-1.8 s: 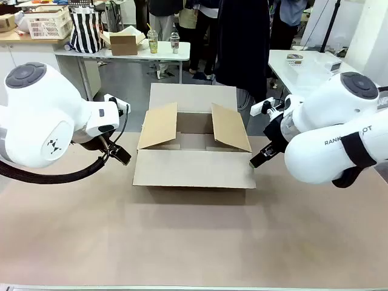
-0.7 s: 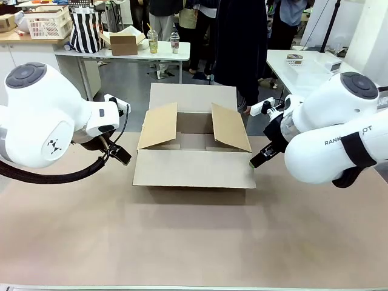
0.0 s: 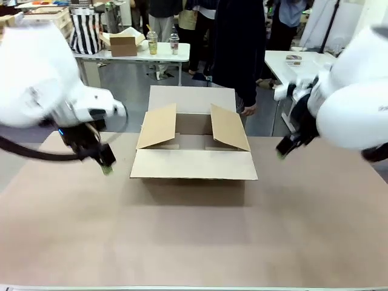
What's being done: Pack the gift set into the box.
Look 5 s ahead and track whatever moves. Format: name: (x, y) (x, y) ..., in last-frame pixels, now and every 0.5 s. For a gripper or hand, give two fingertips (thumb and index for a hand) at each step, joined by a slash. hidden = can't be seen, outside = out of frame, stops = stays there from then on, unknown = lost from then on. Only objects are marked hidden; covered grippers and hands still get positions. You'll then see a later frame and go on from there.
small white rectangular case: (328, 62) (328, 62) (328, 62) (330, 56) (332, 50) (335, 44) (315, 59) (312, 67) (312, 68) hidden hidden
hand on the left: (244, 112)/(241, 114) (246, 112)/(244, 115) (250, 121)/(247, 124) (249, 117)/(247, 120) (249, 114)/(247, 117) (249, 111)/(246, 113) (252, 114)/(250, 116) (252, 113)/(250, 115) (257, 112)/(255, 114) (287, 103)/(288, 105) (323, 87)/(329, 88)
hand on the right: outside outside outside outside outside (332, 41)/(340, 36) (311, 55)/(321, 52) (307, 60)/(317, 58) (308, 59)/(318, 56) outside outside
robot's left gripper: (109, 175)/(87, 161) (109, 116)/(80, 106) (115, 132)/(88, 125) (104, 98)/(94, 121) (64, 70)/(68, 107) (67, 70)/(70, 107) (125, 79)/(109, 106) (194, 116)/(164, 121) (190, 129)/(164, 117) (195, 133)/(171, 123) (196, 130)/(172, 119)
robot's right gripper: (303, 146)/(279, 158) (327, 106)/(298, 121) (317, 117)/(290, 128) (296, 111)/(281, 92) (299, 107)/(299, 68) stops

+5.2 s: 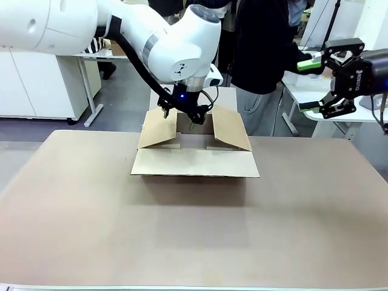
gray zippered pouch: (377, 102) (377, 102) (377, 102) (377, 102) (377, 102) (377, 102) (377, 102) (377, 102) (377, 102) (377, 102) (364, 96)
hand on the left: (324, 75)/(330, 75) outside outside outside outside outside (313, 73)/(318, 76) (313, 74)/(318, 77) (318, 72)/(324, 73) (372, 95)/(377, 98) (350, 96)/(360, 95)
hand on the right: outside outside (310, 58)/(317, 55) (295, 63)/(302, 61) (292, 63)/(297, 64) outside outside outside outside outside outside
robot's left gripper: (192, 129)/(168, 117) (185, 129)/(160, 119) (174, 128)/(149, 116) (169, 120)/(144, 107) (155, 110)/(130, 98) (139, 109)/(110, 102) (127, 111)/(99, 112) (133, 114)/(110, 123) stops
robot's right gripper: (298, 107)/(297, 68) (298, 107)/(297, 68) (298, 107)/(297, 68) (298, 107)/(297, 68) (298, 107)/(297, 68) (298, 107)/(297, 68) (298, 107)/(297, 68) (298, 107)/(297, 68) (298, 107)/(297, 68) (284, 106)/(273, 73) (242, 104)/(214, 97)

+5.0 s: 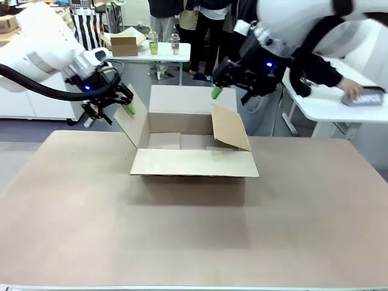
gray zippered pouch: (364, 96) (344, 57) hidden hidden hidden hidden hidden (303, 67) (303, 67) (303, 67) hidden
hand on the left: (350, 96)/(360, 95) (327, 65)/(333, 62) outside outside outside outside outside outside outside (313, 74)/(318, 78) outside
robot's right gripper: (242, 104)/(214, 97) (244, 108)/(215, 102) (235, 112)/(208, 112) (227, 119)/(201, 124) (231, 124)/(206, 131) (243, 117)/(218, 125) (266, 107)/(239, 115) (269, 117)/(242, 118) (268, 118)/(241, 119) (281, 121)/(254, 115) (286, 128)/(262, 117)

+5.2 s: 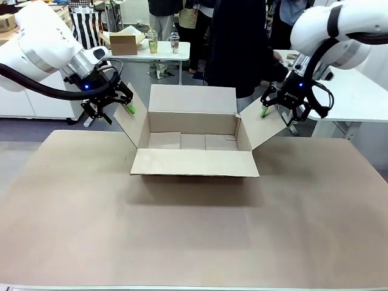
white plastic basket: (300, 72) (289, 73) (257, 76) (226, 63) (200, 46) (198, 80) (196, 113) (195, 134) stops
gray zippered pouch: hidden (284, 70) (250, 73) (218, 61) (190, 46) (189, 78) (189, 111) (188, 131) stops
small white rectangular case: hidden hidden (272, 79) (242, 66) (216, 49) (215, 86) (213, 123) (211, 146) stops
hand on the left: outside (282, 73)/(279, 79) (236, 72)/(234, 78) (196, 52)/(193, 59) (162, 28)/(157, 38) (160, 66)/(154, 73) (159, 103)/(152, 108) (164, 115)/(154, 122) (173, 98)/(160, 110) outside outside
hand on the right: (278, 59)/(282, 60) (279, 60)/(283, 61) (273, 65)/(278, 65) (254, 51)/(260, 53) (237, 33)/(245, 38) (234, 68)/(243, 74) (231, 103)/(240, 110) (227, 116)/(235, 124) (222, 104)/(230, 112) outside outside

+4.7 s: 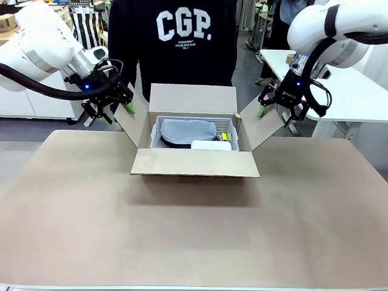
hand on the left: (122, 126)/(119, 130) outside outside outside outside (145, 120)/(144, 126) (141, 119)/(129, 122) (145, 115)/(134, 120) (152, 112)/(148, 117) (153, 111)/(151, 117) (165, 121)/(149, 128)
hand on the right: outside outside outside outside outside (244, 124)/(246, 130) (246, 120)/(254, 123) (237, 117)/(246, 122) (232, 118)/(235, 124) (231, 112)/(227, 122) (201, 114)/(205, 124)
robot's left gripper: (134, 113)/(112, 123) (134, 113)/(112, 123) (134, 113)/(112, 123) (137, 80)/(117, 96) (65, 27)/(75, 67) (51, 33)/(65, 74) stops
robot's right gripper: (284, 128)/(260, 117) (284, 128)/(260, 117) (284, 129)/(260, 117) (293, 109)/(270, 93) (345, 102)/(351, 65) (350, 101)/(363, 61) stops

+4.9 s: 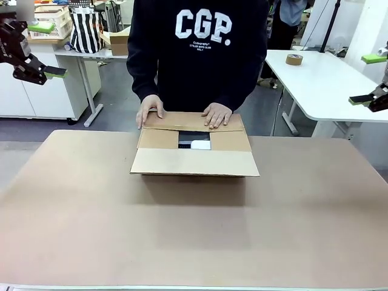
brown cardboard box: (194, 144) (194, 144) (194, 144) (194, 144) (194, 144) (192, 147) (196, 150) (201, 158) (195, 175) stops
hand on the left: (161, 117)/(144, 124) (181, 136)/(170, 146) (187, 129)/(176, 135) (189, 125)/(183, 131) (189, 127)/(190, 139) (180, 130)/(169, 144) (173, 125)/(155, 138) (173, 119)/(158, 126) (170, 132)/(154, 135) stops
hand on the right: (202, 115)/(206, 124) (195, 112)/(205, 125) (195, 112)/(206, 125) (195, 112)/(206, 124) (197, 112)/(204, 125) (205, 121)/(213, 130) (206, 122)/(216, 129) (201, 119)/(211, 126) (201, 133)/(212, 140) (201, 131)/(212, 136) (202, 129)/(212, 131)

